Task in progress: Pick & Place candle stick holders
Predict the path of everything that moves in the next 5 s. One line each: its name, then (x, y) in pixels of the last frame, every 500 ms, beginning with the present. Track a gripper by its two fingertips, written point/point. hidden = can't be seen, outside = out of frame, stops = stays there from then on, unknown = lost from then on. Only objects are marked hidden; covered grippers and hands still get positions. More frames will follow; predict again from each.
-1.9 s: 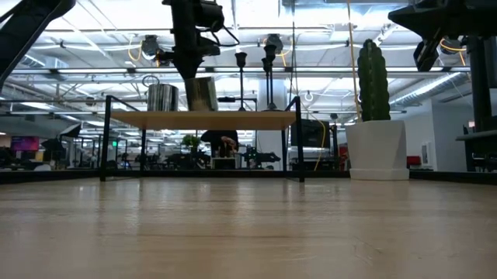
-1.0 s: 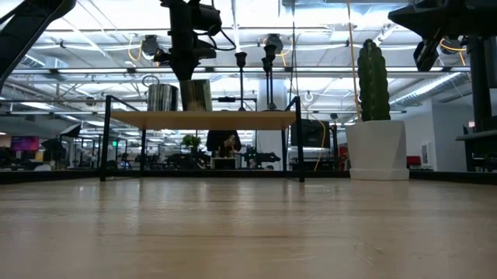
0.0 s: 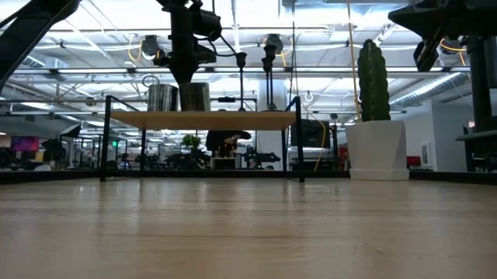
robot's left gripper: (184, 93)/(184, 93) (183, 94)/(184, 94) (183, 95)/(184, 95) (185, 95)/(186, 94) (182, 88)/(186, 88) (194, 35)/(197, 32) outside outside outside outside (98, 19)/(95, 12)
robot's right gripper: (387, 18)/(387, 18) (387, 18)/(387, 18) (387, 18)/(387, 18) (387, 18)/(387, 18) (387, 18)/(387, 18) (387, 18)/(387, 18) (387, 18)/(387, 18) (395, 8)/(395, 8) (397, 7)/(394, 12) outside outside

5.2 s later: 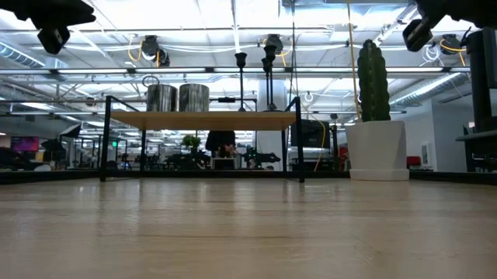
robot's left gripper: (96, 17)/(94, 10) (86, 5)/outside outside (79, 13)/(72, 5) (78, 12)/(71, 5) (78, 13)/(71, 6) (72, 10)/(64, 2) (67, 6)/outside stops

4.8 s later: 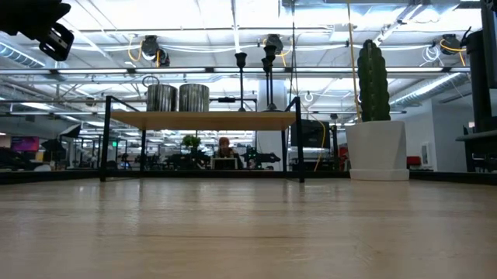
robot's left gripper: (67, 6)/outside (67, 6)/outside (67, 7)/outside (67, 9)/(59, 2) (67, 9)/(59, 2) (67, 9)/(59, 2) (67, 9)/(59, 2) (67, 10)/(58, 3) (67, 10)/(58, 3) (67, 10)/(58, 3) (81, 3)/outside

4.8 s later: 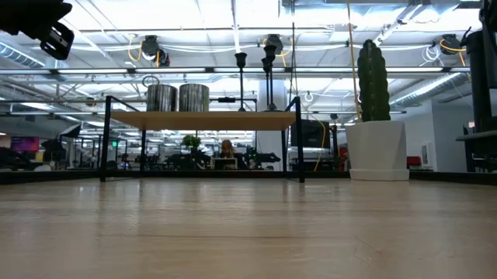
silver candle holder with label: hidden (405, 50) (337, 60) (250, 69) (197, 53) (181, 45) (204, 66) (229, 76) (248, 79) (256, 82) (257, 84)
robot's left gripper: (69, 6)/outside outside outside outside outside outside outside outside outside (242, 16)/(241, 15) (226, 31)/(224, 28)
robot's right gripper: outside (465, 52)/(465, 52) (333, 59)/(333, 59) (260, 63)/(260, 63) (206, 37)/(206, 37) (209, 42)/(209, 42) (223, 58)/(223, 58) (244, 69)/(244, 69) (261, 73)/(261, 73) (271, 84)/(271, 84) (279, 84)/(279, 84)

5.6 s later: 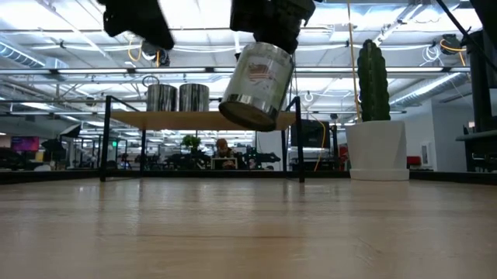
silver candle holder with label: (257, 87) (240, 78) (239, 79) (239, 80) (240, 80) (241, 76) (242, 69) (243, 63) (246, 60) (253, 66) (292, 122)
robot's left gripper: (173, 54)/(174, 50) (193, 47)/(195, 40) (202, 64)/(211, 38) (207, 71)/(214, 26) (207, 73)/(216, 26) (220, 91)/(227, 47) (237, 90)/(244, 40) (243, 80)/(250, 24) (245, 76)/(252, 26) (240, 80)/(249, 32) (237, 84)/(245, 42)
robot's right gripper: (264, 80)/(264, 80) (252, 72)/(252, 72) (250, 74)/(250, 74) (251, 74)/(251, 74) (251, 74)/(251, 74) (248, 69)/(248, 69) (243, 62)/(243, 62) (244, 59)/(244, 59) (245, 59)/(245, 59) (240, 55)/(239, 59) (245, 50)/(242, 59)

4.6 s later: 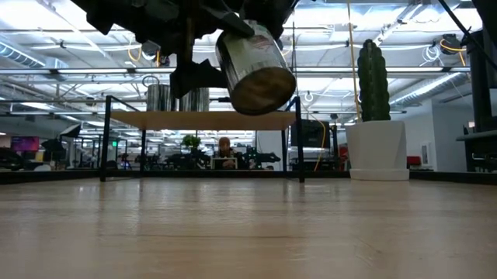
silver candle holder with label: (255, 68) (301, 135) (392, 146) (464, 154) (464, 154) (464, 154) (464, 154) (465, 154) (453, 142) (382, 94) (331, 65)
robot's left gripper: (239, 82)/(248, 35) (237, 82)/(244, 45) (231, 81)/(236, 56) (229, 81)/(233, 56) (228, 84)/(233, 61) (230, 87)/(236, 65) (229, 90)/(236, 62) (229, 90)/(236, 61) (229, 90)/(236, 61) (229, 90)/(237, 61) (245, 62)/(249, 25)
robot's right gripper: (241, 54)/(239, 58) (242, 44)/(239, 53) (257, 46)/(254, 54) (322, 73)/(319, 79) (417, 72)/(412, 76) (461, 95)/(457, 105) (447, 100)/(445, 111) (450, 123)/(447, 130) (446, 127)/(446, 127) (378, 81)/(378, 81) (325, 59)/(325, 59)

